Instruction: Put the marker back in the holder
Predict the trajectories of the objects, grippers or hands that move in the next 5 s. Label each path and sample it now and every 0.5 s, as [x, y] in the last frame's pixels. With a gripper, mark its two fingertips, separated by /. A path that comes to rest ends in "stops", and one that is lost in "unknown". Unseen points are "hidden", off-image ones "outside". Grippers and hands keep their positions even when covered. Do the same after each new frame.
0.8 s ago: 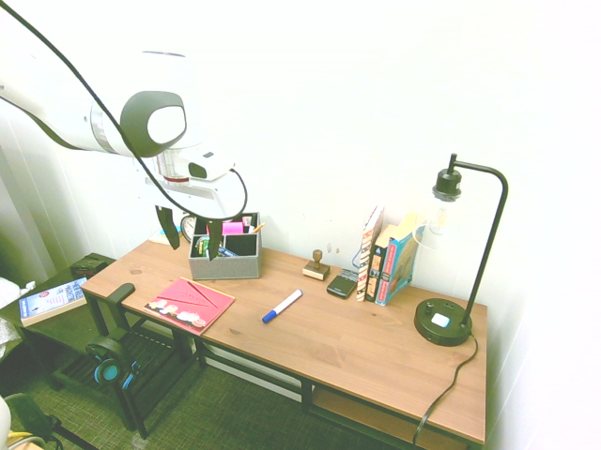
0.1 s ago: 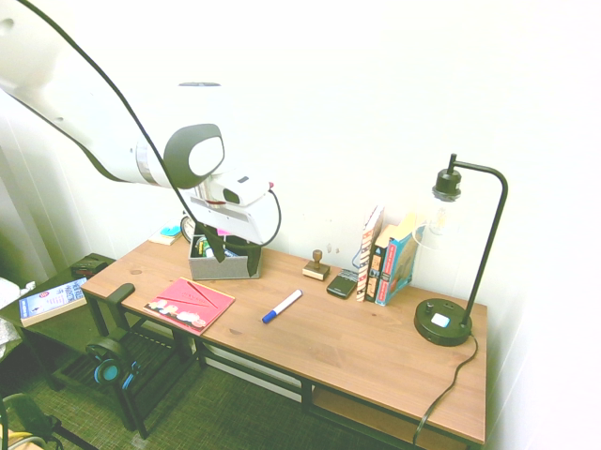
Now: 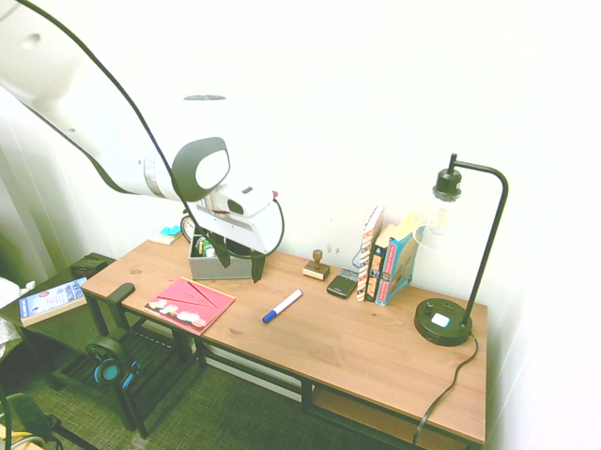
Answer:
white marker with blue cap: [283, 306] [283, 306] [283, 306] [283, 306] [282, 306] [276, 294] [247, 254] [214, 218] [213, 228] [231, 245] [233, 249]
gripper: [257, 278]/[229, 264] [260, 322]/[235, 304] [270, 324]/[245, 307] [275, 322]/[255, 308] [274, 318]/[263, 311] [272, 314]/[270, 313] [224, 251]/[222, 249] [199, 207]/[198, 205] [198, 228]/[198, 225] [216, 240]/[216, 238] [226, 242]/[226, 235]

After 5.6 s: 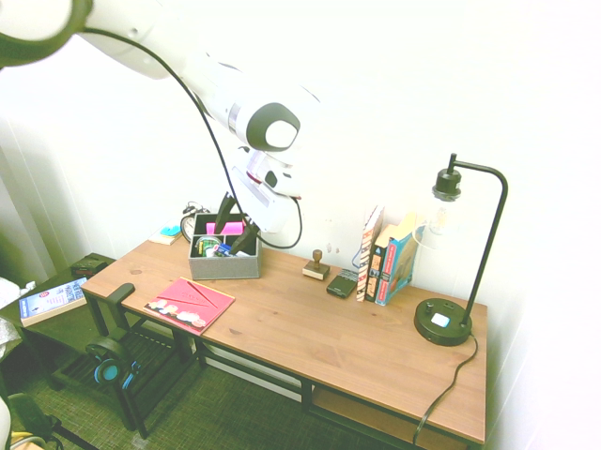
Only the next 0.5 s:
gripper: [233, 250]/[220, 233] [206, 256]/[174, 242]

